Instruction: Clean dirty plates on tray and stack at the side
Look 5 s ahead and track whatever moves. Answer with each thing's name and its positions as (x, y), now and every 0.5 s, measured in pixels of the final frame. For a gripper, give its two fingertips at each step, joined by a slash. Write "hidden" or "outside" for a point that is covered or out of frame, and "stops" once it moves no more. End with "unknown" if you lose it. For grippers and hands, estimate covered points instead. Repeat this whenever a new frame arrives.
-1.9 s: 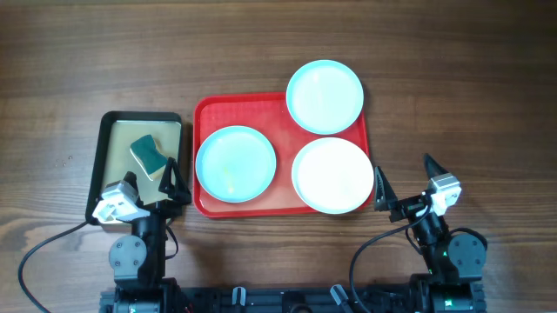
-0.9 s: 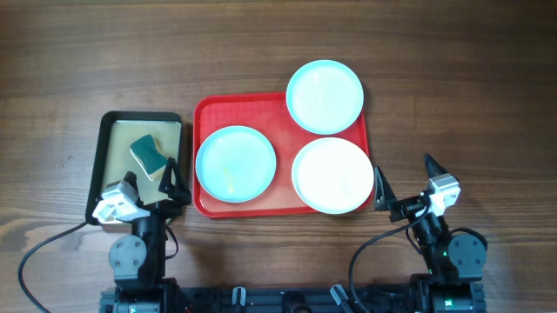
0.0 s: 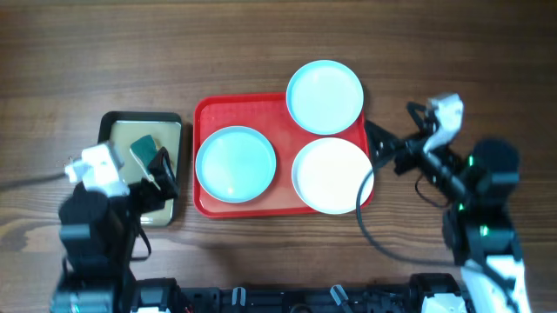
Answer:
green and yellow sponge: (149, 156) hidden (156, 163) (153, 162) (153, 162) (153, 162) (156, 156) (159, 137) (205, 164) (230, 176) (226, 165)
robot's left gripper: (113, 162)/(163, 150) (146, 167)/(188, 149) (127, 157)/(169, 134) (119, 165)/(157, 138) (115, 172)/(146, 146) (144, 160)/(158, 151) (152, 156)/(152, 156) (163, 129)/(163, 129) (223, 146)/(223, 146) (239, 174)/(239, 174) (248, 147)/(248, 147)
robot's right gripper: (365, 119)/(405, 102) (323, 104)/(354, 88) (280, 145)/(304, 140) (267, 150)/(281, 146) (269, 151)/(269, 151) (268, 150)/(269, 150) (268, 150)/(269, 150) (270, 149)/(270, 149) (270, 149)/(270, 148) (273, 145)/(274, 145) (273, 144)/(274, 144)

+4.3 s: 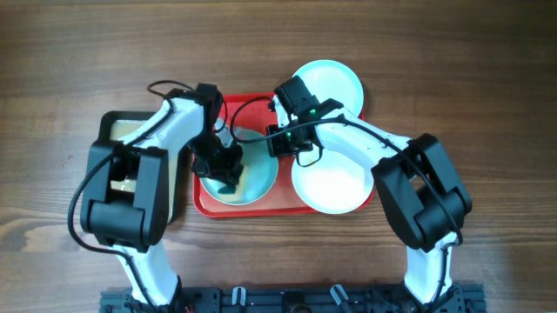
green and yellow sponge: (232, 180) (228, 169) (223, 158) (239, 164) (228, 158) (255, 156) (240, 165) (209, 136) (185, 118) (178, 114) (182, 114)
pale green plate: (238, 166) (237, 160) (236, 154) (237, 156) (235, 155) (236, 152) (237, 158) (236, 155) (254, 133) (270, 116) (291, 109)
robot's left gripper: (236, 184)/(236, 184) (221, 153)/(221, 153) (226, 135)/(227, 135) (264, 158)/(264, 158) (219, 158)/(220, 158) (241, 139)/(242, 139) (263, 154)/(263, 154) (191, 112)/(191, 112) (184, 106)/(184, 106) (177, 102)/(177, 102) (177, 102)/(177, 102)
robot's right gripper: (270, 149)/(271, 149) (272, 144)/(272, 144) (273, 144)/(273, 144) (273, 146)/(273, 146) (271, 147)/(272, 147) (271, 144)/(272, 144) (271, 145)/(272, 145) (267, 148)/(277, 148) (283, 135)/(284, 135) (298, 111)/(298, 110) (293, 113)/(294, 113)

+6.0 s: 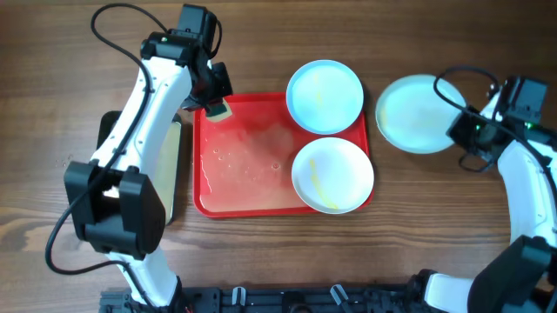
green and yellow sponge: (218, 110) (218, 110) (218, 110) (218, 110) (218, 110) (218, 110) (218, 110) (218, 110) (217, 120) (220, 141) (228, 157)
pale green plate: (420, 114) (411, 136) stops
white plate: (332, 176) (332, 176) (332, 176) (307, 173) (252, 163) (252, 163) (253, 165) (253, 166) (248, 160) (240, 150) (239, 150)
light blue plate: (325, 96) (325, 96) (325, 96) (323, 84) (323, 84) (323, 84) (323, 92) (323, 100) stops
robot's left gripper: (216, 99)/(216, 99) (217, 99)/(217, 99) (217, 99)/(217, 99) (217, 99)/(217, 99) (217, 99)/(217, 99) (217, 98)/(217, 98) (217, 98)/(217, 98) (217, 99)/(217, 99) (217, 105)/(217, 105) (219, 142)/(219, 142) (260, 158)/(260, 158)
robot's right gripper: (458, 133)/(458, 133) (426, 140)/(438, 149) (362, 163)/(372, 164) (345, 173)/(345, 173) (277, 146)/(291, 147) (308, 86)/(324, 88) (320, 122)/(335, 125) (295, 136)/(311, 137) (286, 157)/(286, 157) (275, 152)/(275, 152) (275, 153)/(275, 153)

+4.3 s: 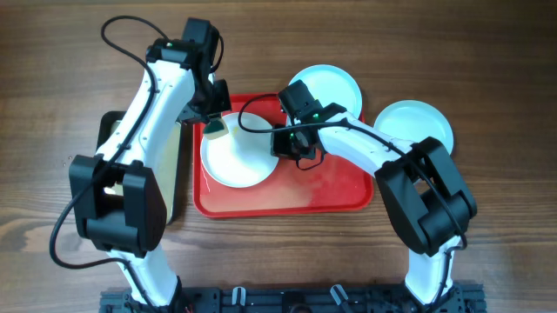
green and yellow sponge: (215, 128) (228, 161) (229, 150) (225, 156) (231, 159) (257, 157) (233, 174) (222, 139) (211, 116) stops
white plate: (240, 150) (239, 150) (238, 150) (236, 154) (235, 156) (238, 152) (234, 157) (242, 151) (271, 136) (290, 114) (282, 128)
robot's left gripper: (214, 117)/(214, 117) (236, 154)/(236, 154) (228, 142)/(228, 142) (261, 156)/(261, 156) (229, 160)/(229, 160) (242, 146)/(242, 146) (259, 172)/(259, 172) (213, 118)/(213, 118) (208, 105)/(208, 105) stops
robot's right gripper: (276, 152)/(277, 152) (275, 153)/(275, 153) (274, 152)/(275, 152) (274, 153)/(274, 153) (271, 156)/(272, 156) (273, 152)/(274, 152) (271, 155)/(271, 155) (273, 157)/(274, 157) (317, 124)/(317, 124) (325, 116)/(325, 116) (322, 115)/(323, 115)

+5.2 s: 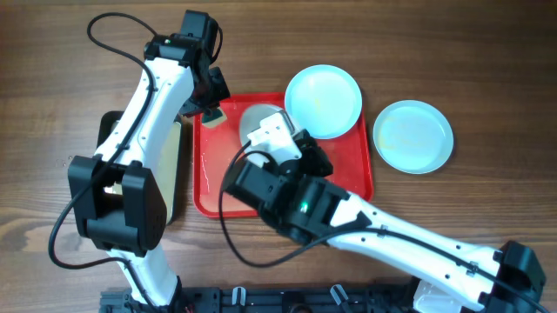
green and yellow sponge: (212, 116) (212, 116) (225, 114) (229, 115) (229, 116) (229, 116) (229, 116) (229, 116) (230, 116) (233, 115) (251, 139)
white plate: (273, 139) (296, 136) (383, 117) (414, 136) stops
light blue plate: (324, 102) (324, 102) (324, 102) (324, 102) (324, 102) (306, 128) (305, 134) (298, 142) (276, 142) (264, 137) (259, 140)
robot's left gripper: (209, 105)/(210, 105) (209, 105)/(210, 105) (226, 103)/(226, 103) (227, 101)/(227, 101) (227, 102)/(227, 102) (226, 105)/(226, 105) (226, 105)/(226, 105) (226, 105)/(226, 105) (226, 105)/(226, 105) (226, 105)/(226, 105) (250, 143)/(250, 143)
robot's right gripper: (306, 133)/(306, 133) (331, 129)/(331, 129) (467, 121)/(467, 121) (423, 133)/(439, 145) (345, 127)/(355, 133) (320, 166)/(328, 169) (337, 123)/(349, 120) (341, 142)/(342, 142) (307, 126)/(316, 126) (304, 135)/(305, 135) (293, 139)/(293, 139)

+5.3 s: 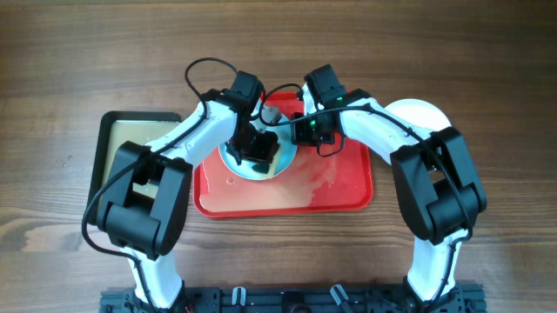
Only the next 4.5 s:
green and yellow sponge: (265, 162) (239, 155) (267, 144) (237, 144) (245, 141) (254, 138) (263, 135) (241, 159) (272, 150) (262, 151)
robot's left gripper: (270, 160)/(270, 160) (234, 144)/(234, 144) (268, 136)/(268, 136) (234, 138)/(234, 138) (269, 169)/(270, 169) (261, 137)/(261, 137) (258, 120)/(258, 120) (244, 154)/(244, 154) (272, 141)/(272, 141) (238, 147)/(238, 147)

